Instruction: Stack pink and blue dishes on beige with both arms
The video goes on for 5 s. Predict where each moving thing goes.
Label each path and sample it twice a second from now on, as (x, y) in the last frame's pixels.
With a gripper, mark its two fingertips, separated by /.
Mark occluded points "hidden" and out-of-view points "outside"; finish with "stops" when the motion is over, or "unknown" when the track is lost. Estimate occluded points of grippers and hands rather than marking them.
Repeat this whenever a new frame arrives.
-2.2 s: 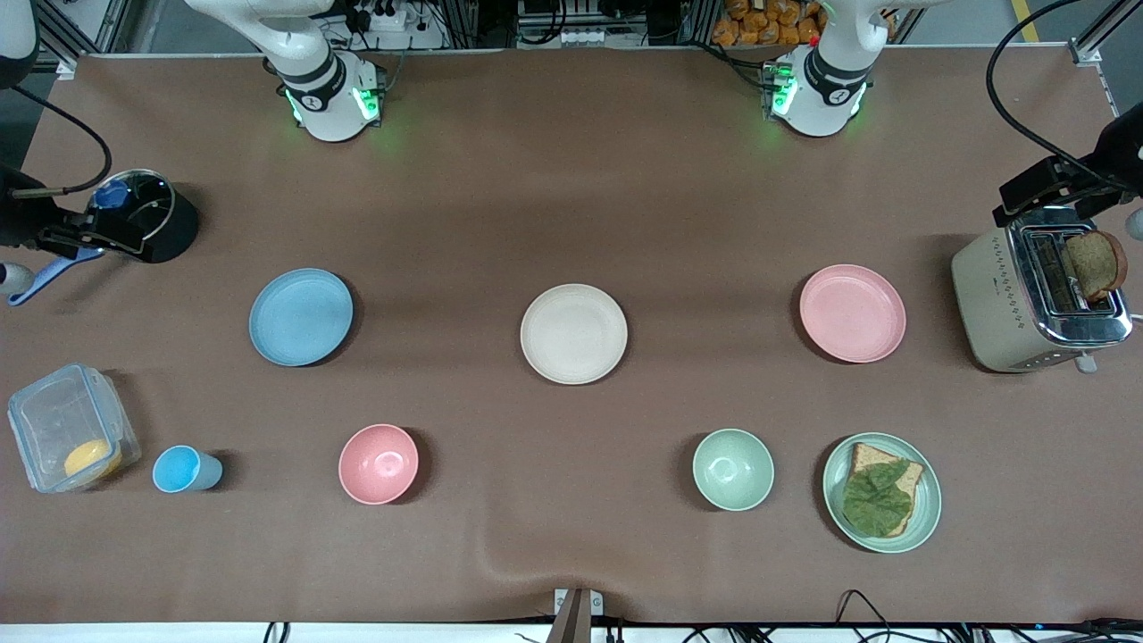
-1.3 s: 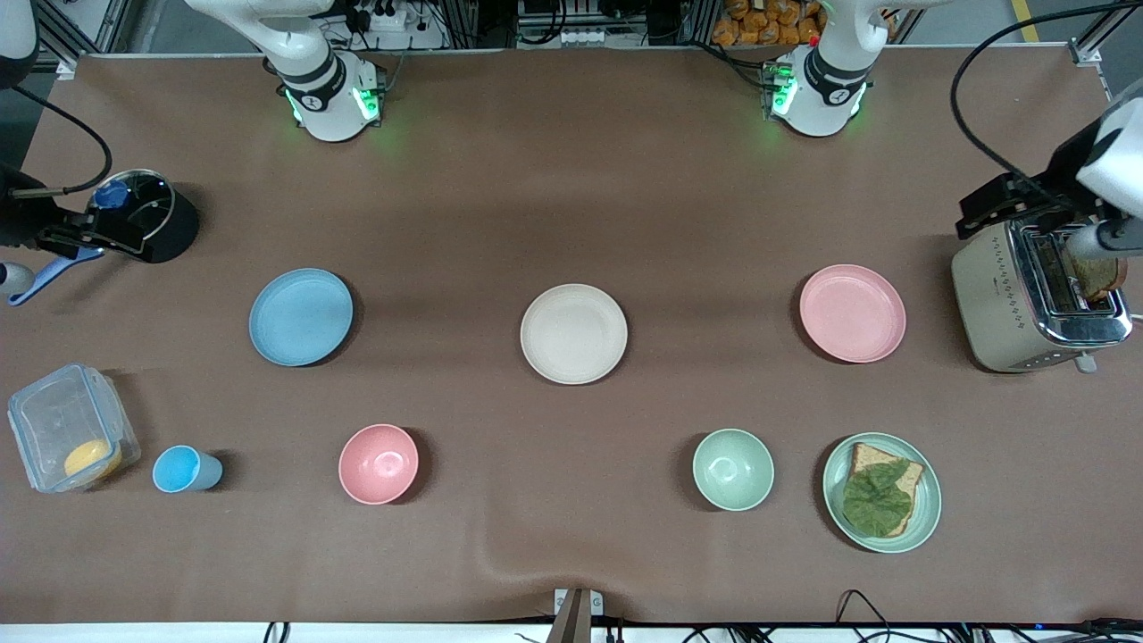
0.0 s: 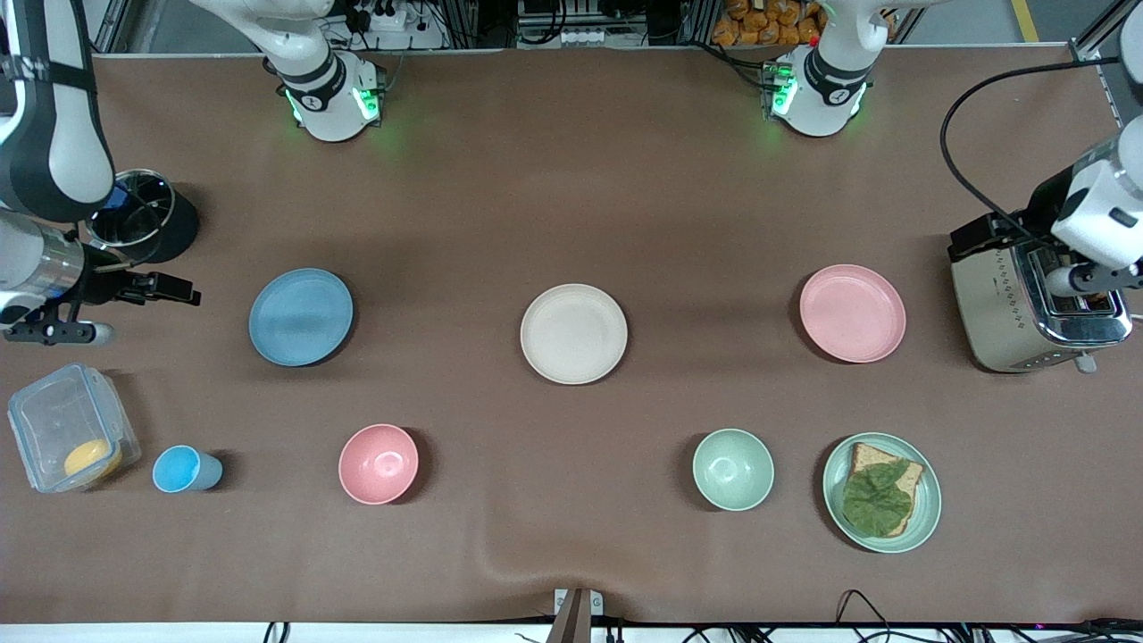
blue plate: (300, 316) (300, 316) (303, 316) (305, 316) (312, 313) (315, 313) (312, 316) (312, 320) (313, 324) (316, 327) (320, 330)
pink plate: (852, 313) (852, 313) (852, 313) (852, 313) (852, 313) (856, 313) (853, 323) (820, 345) (756, 353) (691, 345) (626, 337)
robot's left gripper: (953, 257)/(1020, 248) (926, 298)/(983, 287) (907, 315)/(956, 302) (898, 317)/(940, 303) (895, 311)/(933, 298) (888, 313)/(917, 304) (896, 314)/(902, 312) (880, 330)/(882, 329) (764, 333)/(767, 332) (684, 315)/(686, 314) (659, 315)/(661, 314)
robot's right gripper: (147, 299)/(197, 300) (197, 313)/(240, 309) (233, 324)/(271, 317) (253, 324)/(278, 318) (269, 319)/(275, 317) (266, 321)/(268, 321) (262, 323)/(263, 322) (262, 325)/(263, 324) (260, 329)/(261, 329) stops

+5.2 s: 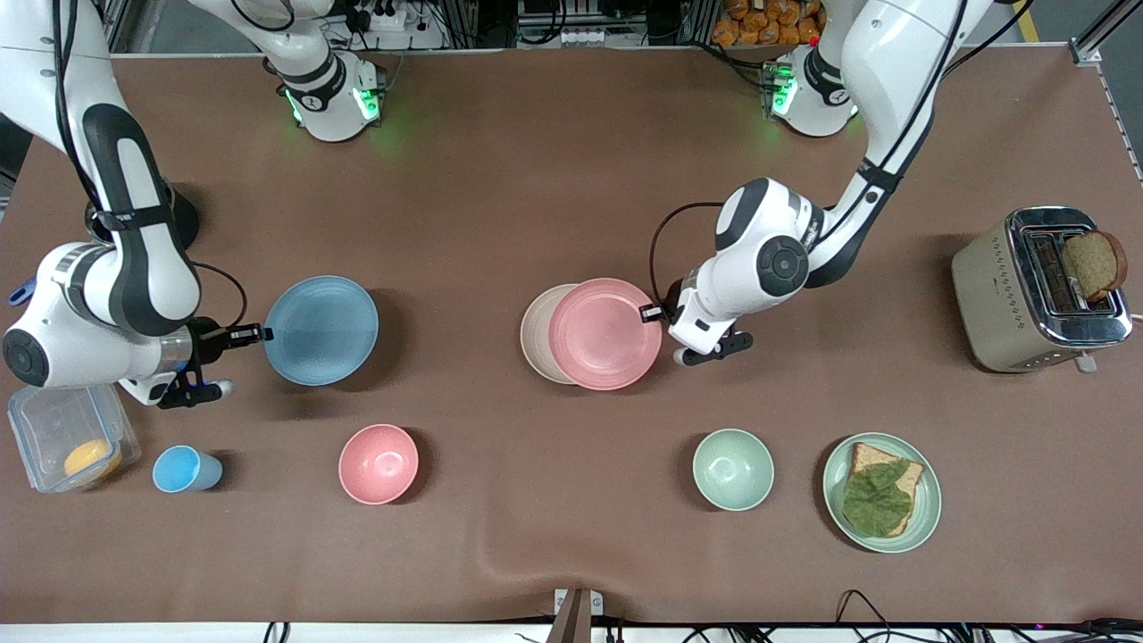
blue plate: (321, 330) (330, 328) (350, 327) (387, 324) (414, 321) (438, 320) (502, 321) (558, 322) (573, 329) stops
pink plate: (605, 334) (584, 337) (574, 335) stops
robot's left gripper: (650, 315)/(653, 315) (627, 321)/(629, 321) (617, 317)/(619, 316) (616, 315)/(618, 314) (611, 316)/(623, 313) (632, 327)/(673, 313) (804, 300)/(867, 279) (918, 289)/(986, 269) (966, 269)/(1039, 251) (985, 245)/(1060, 230) (980, 246)/(1054, 231)
robot's right gripper: (268, 334)/(269, 333) (274, 330)/(275, 329) (295, 326)/(297, 326) (350, 320)/(351, 320) (359, 318)/(361, 318) (373, 317)/(374, 317) (450, 311)/(451, 312) (506, 309)/(508, 310) (518, 312)/(525, 313) (497, 333)/(535, 339) (383, 348)/(426, 357)

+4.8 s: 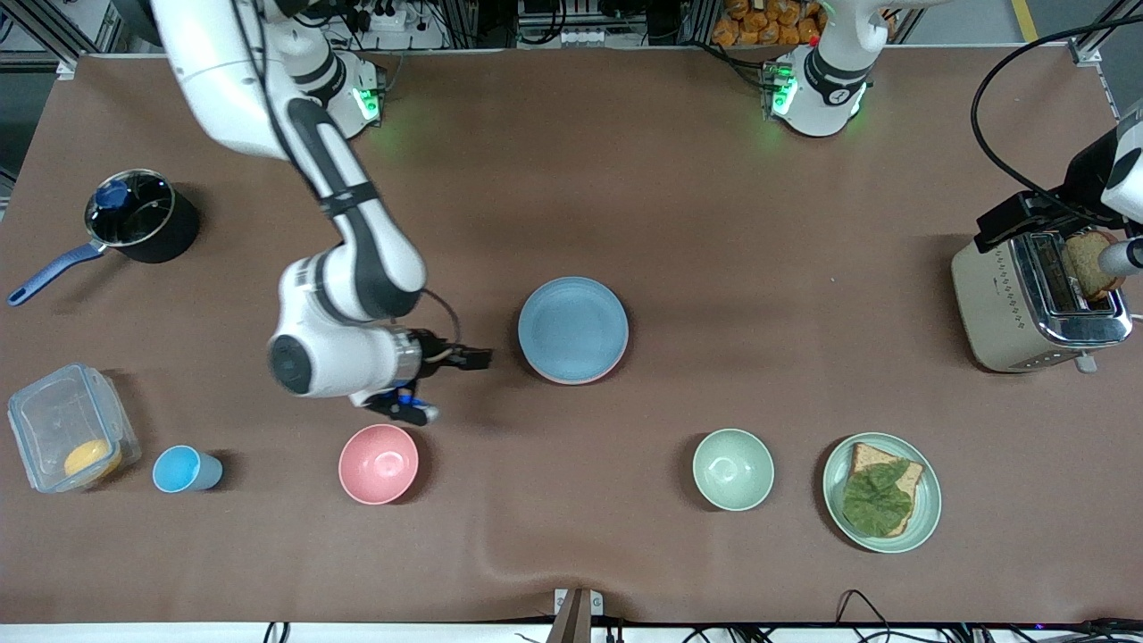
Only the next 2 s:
robot's right gripper: (450, 343)/(492, 353) (306, 349)/(351, 359) (213, 340)/(265, 350) (102, 272)/(164, 283) (74, 251)/(139, 260)

